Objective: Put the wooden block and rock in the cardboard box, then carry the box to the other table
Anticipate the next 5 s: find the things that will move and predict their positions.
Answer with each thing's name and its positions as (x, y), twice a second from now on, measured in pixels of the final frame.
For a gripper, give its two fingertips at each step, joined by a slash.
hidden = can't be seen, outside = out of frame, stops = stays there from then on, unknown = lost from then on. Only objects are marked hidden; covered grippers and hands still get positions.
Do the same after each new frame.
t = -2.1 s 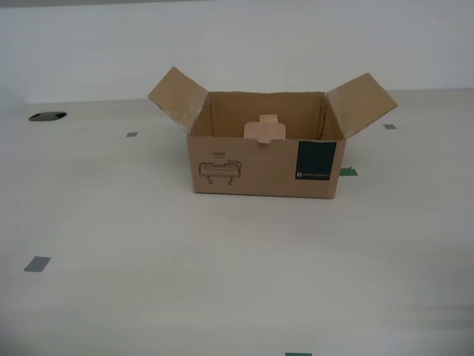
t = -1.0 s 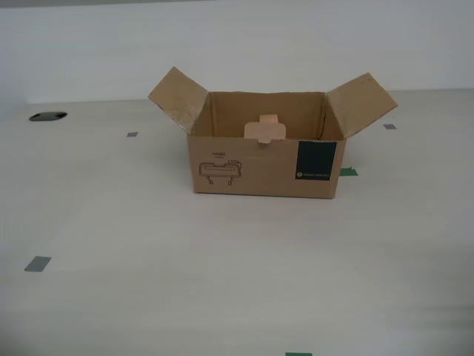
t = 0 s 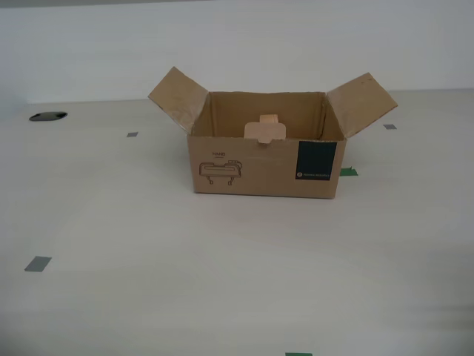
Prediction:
left gripper: outside (109, 19)/(137, 10) (118, 30)/(146, 23) (125, 40)/(151, 33) (128, 61)/(154, 54) (137, 77)/(162, 69) (145, 93)/(169, 84) (151, 95)/(176, 88) (154, 98)/(180, 90) stops
right gripper: outside outside (407, 24)/(450, 28) (395, 42)/(436, 47) (390, 63)/(430, 69) (384, 65)/(423, 70) (378, 67)/(416, 71) (378, 67)/(416, 71) (375, 67)/(413, 71) (367, 82)/(403, 88) (358, 98)/(392, 105)

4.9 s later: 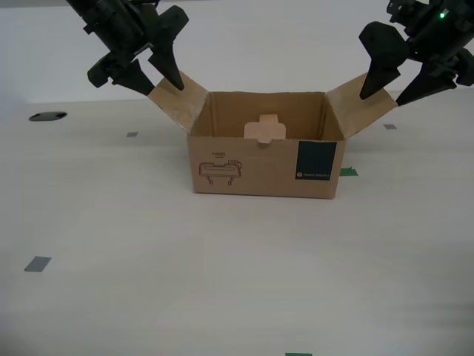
cardboard box: (268, 136) (268, 136) (268, 136) (268, 136) (268, 136) (268, 136) (268, 136) (268, 136) (268, 126) (269, 113) (269, 99)
wooden block: (269, 130) (269, 130) (269, 130) (269, 130) (269, 130) (269, 130) (269, 130) (269, 130) (270, 119) (271, 107) (270, 92)
left gripper: (156, 97)/(182, 90) (160, 93)/(186, 85) (162, 100)/(188, 92) (167, 109)/(193, 99) (173, 116)/(199, 105) (176, 118)/(202, 105) (181, 114)/(200, 106) (192, 111)/(198, 108) (195, 101)/(198, 99) (195, 90)/(199, 88) (194, 79)/(198, 76)
right gripper: (362, 99)/(396, 105) (348, 96)/(381, 106) (340, 109)/(371, 121) (333, 105)/(365, 119) (331, 99)/(363, 114) (332, 101)/(363, 114) (337, 103)/(358, 112) (341, 106)/(348, 109) (343, 95)/(347, 98) (344, 81)/(349, 84) (345, 65)/(349, 68)

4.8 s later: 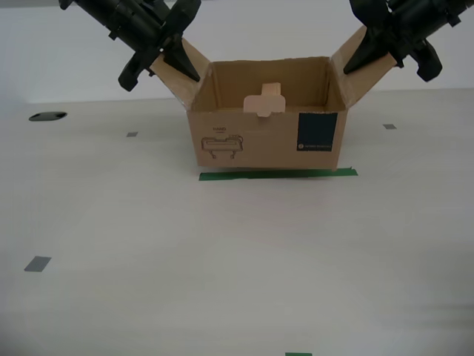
cardboard box: (269, 105) (268, 88) (267, 73) (268, 70) (268, 67) (267, 67) (265, 67) (264, 67) stops
wooden block: (271, 99) (268, 82) (266, 67) (266, 65) (266, 63) (265, 63) (264, 63) (263, 62) stops
left gripper: (196, 83)/(199, 81) (191, 71)/(195, 69) (189, 55)/(193, 53) (188, 46)/(192, 44) (188, 37)/(191, 35) (186, 35)/(190, 33) (185, 36)/(188, 34) (183, 37)/(187, 35) (181, 39)/(185, 37) stops
right gripper: (345, 73)/(350, 75) (344, 53)/(349, 55) (344, 38)/(349, 40) (347, 36)/(351, 38) (349, 34)/(354, 37) (349, 34)/(353, 36) (348, 34)/(352, 36) stops

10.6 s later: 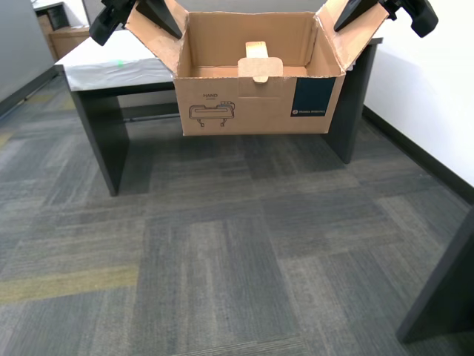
cardboard box: (256, 65) (257, 65) (257, 66) (258, 66) (259, 66) (260, 64) (261, 58) (263, 58) stops
wooden block: (257, 58) (257, 58) (257, 59) (257, 58) (259, 58) (260, 57) (260, 51) (262, 51) stops
left gripper: (177, 41)/(181, 39) (177, 42)/(181, 39) (178, 42)/(181, 40) (178, 43)/(182, 41) (179, 42)/(183, 40) (181, 41)/(185, 39) (180, 40)/(184, 37) (182, 37)/(186, 35) (184, 35)/(187, 33) (184, 33)/(188, 31) (185, 31)/(189, 29)
right gripper: (335, 30)/(339, 33) (335, 31)/(340, 33) (335, 30)/(340, 33) (335, 30)/(340, 32) (336, 30)/(341, 32) (338, 29)/(343, 32) (337, 16)/(341, 18) (339, 17)/(344, 19) stops

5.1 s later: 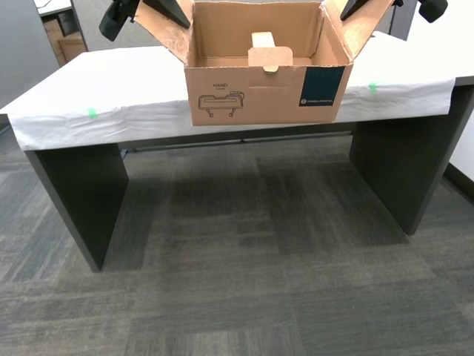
cardboard box: (265, 56) (265, 56) (265, 56) (265, 56) (265, 56) (264, 56) (261, 58) (251, 64) (245, 71) (246, 79) (247, 87)
wooden block: (264, 48) (264, 48) (264, 48) (265, 49) (266, 50) (265, 49) (263, 51) (253, 56) (246, 62) (247, 74) (248, 86)
left gripper: (185, 30)/(189, 28) (186, 30)/(189, 28) (186, 30)/(190, 27) (187, 29)/(190, 26) (187, 27)/(191, 25) (187, 26)/(190, 24) (183, 29)/(187, 27) (171, 38)/(174, 35) (163, 47)/(167, 44) (169, 57)/(173, 55) (175, 68)/(178, 66)
right gripper: (341, 20)/(346, 22) (342, 20)/(346, 22) (342, 20)/(346, 22) (342, 21)/(347, 23) (343, 22)/(347, 24) (342, 22)/(347, 24) (340, 23)/(344, 25) (330, 25)/(335, 27) (323, 29)/(327, 31) (319, 39)/(323, 42) (315, 50)/(320, 52)

